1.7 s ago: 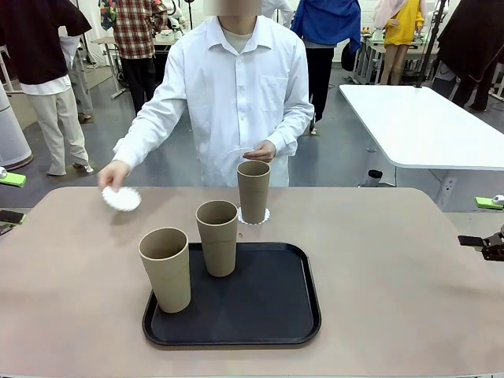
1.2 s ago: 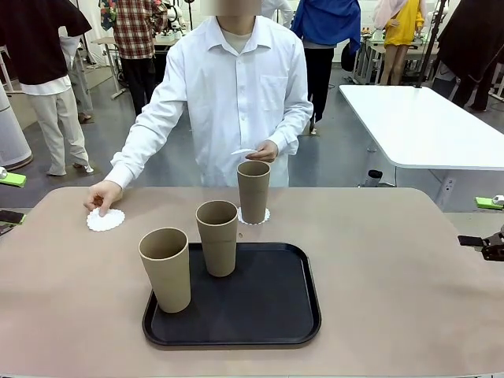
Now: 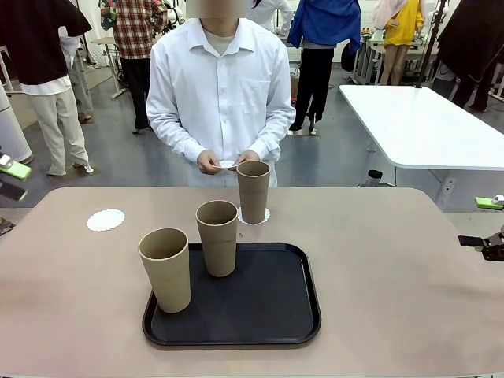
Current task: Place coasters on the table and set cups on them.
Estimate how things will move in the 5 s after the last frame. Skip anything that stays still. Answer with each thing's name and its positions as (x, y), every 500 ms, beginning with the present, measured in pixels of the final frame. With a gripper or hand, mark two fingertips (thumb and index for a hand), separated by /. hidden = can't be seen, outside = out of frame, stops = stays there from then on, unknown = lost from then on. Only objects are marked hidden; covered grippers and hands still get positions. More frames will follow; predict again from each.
white scalloped coaster: (225, 165) (224, 167) (230, 167) (237, 167) (242, 166) (243, 167) stops
hand on the left: (218, 165)/(219, 170) (217, 167)/(216, 173) (222, 168)/(222, 173) (228, 168)/(228, 172) (232, 167)/(232, 172) stops
hand on the right: (235, 164)/(229, 169) (233, 166)/(227, 170) (241, 165)/(235, 170) (250, 164)/(243, 170) (254, 163)/(247, 169) stops
robot's left gripper: (28, 174)/(24, 191) (41, 180)/(41, 166) (75, 203)/(80, 179) (78, 206)/(84, 183) (81, 208)/(105, 183) (105, 230)/(127, 199) (102, 250)/(122, 226) (100, 256)/(122, 231) (102, 254)/(123, 230) (117, 262)/(136, 236) (121, 278)/(143, 252)

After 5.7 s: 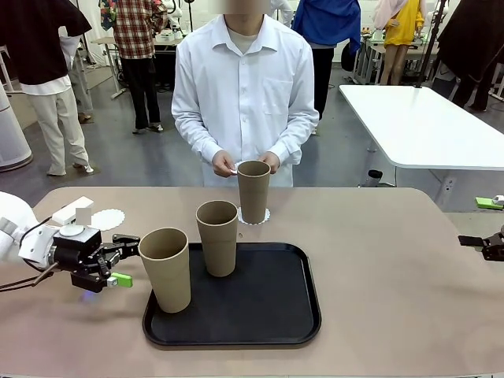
tall tan cup: (166, 269) (166, 269) (166, 269) (167, 269) (167, 269) (168, 268) (169, 267) (130, 200) (102, 152) (97, 139) (90, 122)
robot's left gripper: (130, 284)/(152, 256) (137, 285)/(159, 258) (145, 289)/(168, 262) (153, 291)/(176, 263) (161, 298)/(184, 270) (183, 292)/(188, 286) (170, 297)/(191, 273) (134, 224)/(156, 206) (113, 184)/(139, 163) (109, 174)/(135, 154) (91, 125)/(101, 112)

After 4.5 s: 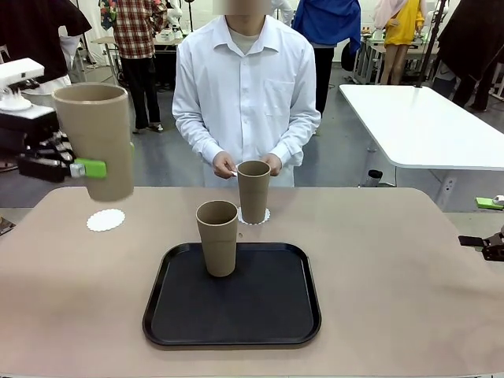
tall tan cup: (97, 139) (90, 122) (83, 105) (80, 98) (79, 104) (72, 130) (79, 153) (89, 173) (93, 184) (93, 189) (95, 192)
robot's left gripper: (109, 174)/(135, 154) (91, 125)/(101, 112) (96, 113)/(99, 105) (98, 113)/(101, 105) (98, 115)/(101, 107) (84, 144)/(92, 137) (90, 168)/(97, 157) (97, 190)/(107, 177) (102, 201)/(113, 187) (100, 205)/(112, 192) (101, 209)/(113, 195)

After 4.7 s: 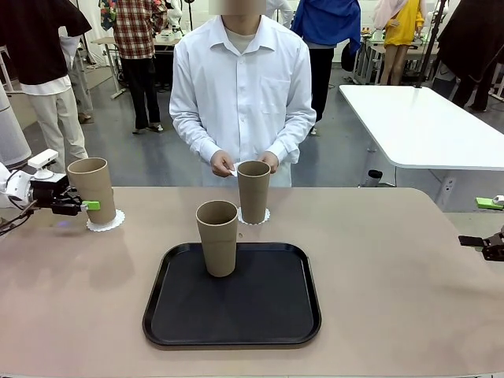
robot's left gripper: (100, 206)/(113, 193) (101, 210)/(114, 196) (98, 212)/(113, 196) (96, 213)/(112, 197) (94, 218)/(110, 202) (93, 219)/(109, 204) (70, 213)/(87, 198) (52, 184)/(56, 172) (48, 192)/(38, 180) (48, 198)/(32, 187) (49, 197)/(32, 185)

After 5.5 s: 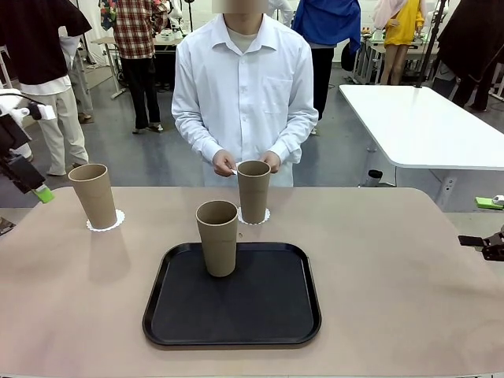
white scalloped coaster: (246, 169) (246, 169) (246, 169) (246, 169) (248, 165) (328, 191) (381, 214) (394, 223) stops
hand on the left: (235, 169)/(235, 174) (235, 169)/(235, 174) (235, 169)/(235, 174) (235, 169)/(235, 173) (237, 165)/(235, 169) (238, 164)/(237, 169) (236, 165)/(237, 169) (235, 164)/(236, 170) (233, 161)/(234, 171) (229, 160)/(229, 172) (228, 161)/(228, 172)
hand on the right: (257, 164)/(250, 171) (257, 164)/(250, 171) (257, 164)/(250, 171) (257, 164)/(250, 171) (260, 161)/(255, 167) (333, 184)/(338, 186) (378, 203)/(385, 204) (341, 197)/(344, 201) (263, 174)/(261, 185) (213, 161)/(208, 176) (213, 161)/(207, 176)
robot's left gripper: (48, 198)/(32, 188) (1, 195)/(3, 213) outside outside stops
robot's right gripper: (461, 239)/(475, 203) (461, 239)/(475, 203) (461, 239)/(475, 203) (461, 239)/(475, 203) (461, 239)/(475, 203) (461, 239)/(475, 203) (461, 239)/(475, 203) (461, 239)/(475, 203) (458, 236)/(471, 200) (418, 181)/(413, 159) (362, 176)/(348, 179)

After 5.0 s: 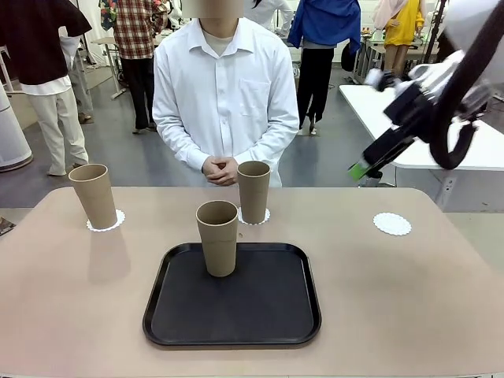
robot's right gripper: (362, 176)/(348, 179) (299, 211)/(282, 226) (293, 222)/(276, 238) (289, 214)/(275, 230) (305, 176)/(302, 193) (290, 232)/(296, 255) (270, 233)/(272, 255) (266, 231)/(267, 252) (265, 231)/(266, 252) (247, 226)/(248, 247) (239, 225)/(241, 245)

